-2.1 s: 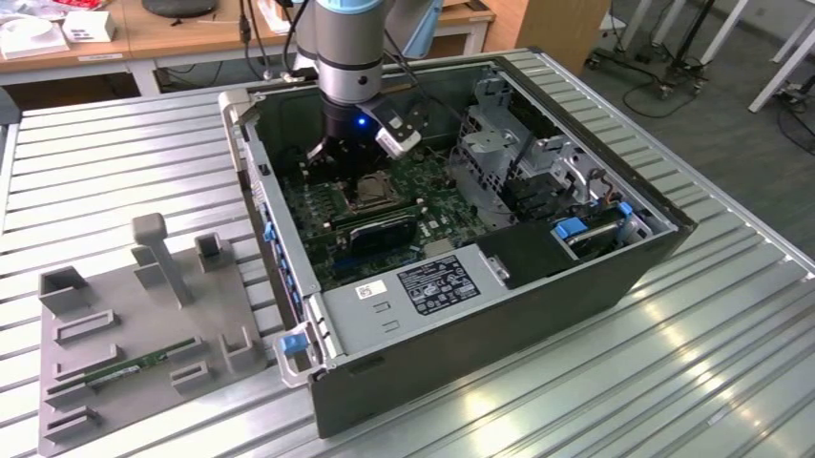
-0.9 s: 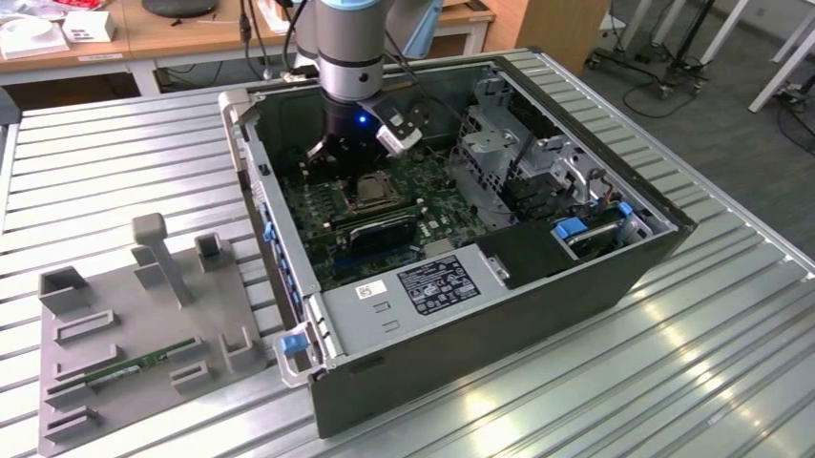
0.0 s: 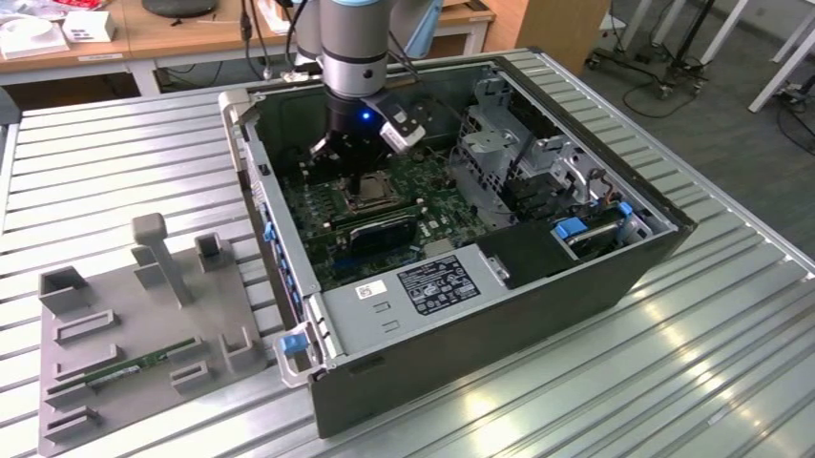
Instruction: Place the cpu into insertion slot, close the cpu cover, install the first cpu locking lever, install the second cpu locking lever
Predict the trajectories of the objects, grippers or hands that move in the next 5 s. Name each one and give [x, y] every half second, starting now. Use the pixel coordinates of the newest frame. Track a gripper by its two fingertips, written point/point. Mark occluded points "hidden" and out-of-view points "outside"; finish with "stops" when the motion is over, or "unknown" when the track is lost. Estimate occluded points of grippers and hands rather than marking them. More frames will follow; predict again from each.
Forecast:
black robot gripper: [353, 197]/[358, 196] [359, 195]/[365, 194] [366, 193]/[371, 192] [373, 191]/[378, 190] [379, 189]/[384, 187] [382, 190]/[387, 188] stops

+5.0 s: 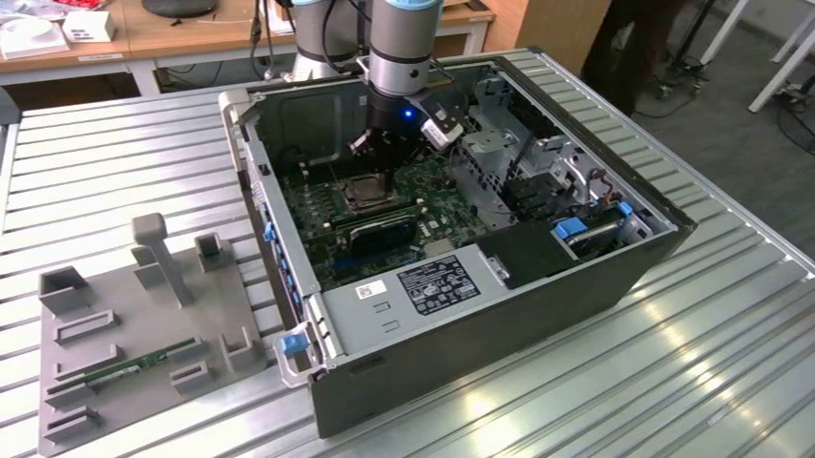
black robot gripper: [386, 195]/[391, 193] [386, 195]/[391, 193] [386, 195]/[391, 193] [386, 195]/[391, 193] [386, 194]/[391, 192] [386, 192]/[391, 191] [386, 191]/[391, 189] [384, 190]/[389, 189] [373, 193]/[378, 191] [362, 195]/[367, 194] [357, 197]/[362, 196]

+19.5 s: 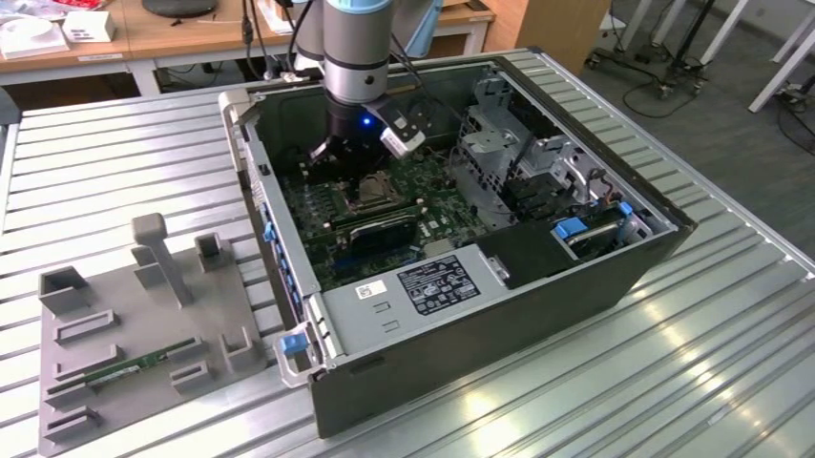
black robot gripper: [352, 205]/[357, 204] [352, 203]/[357, 202] [352, 201]/[357, 200] [352, 200]/[357, 199] [352, 199]/[357, 198] [352, 196]/[357, 195] [352, 191]/[357, 190] [352, 186]/[357, 184] stops

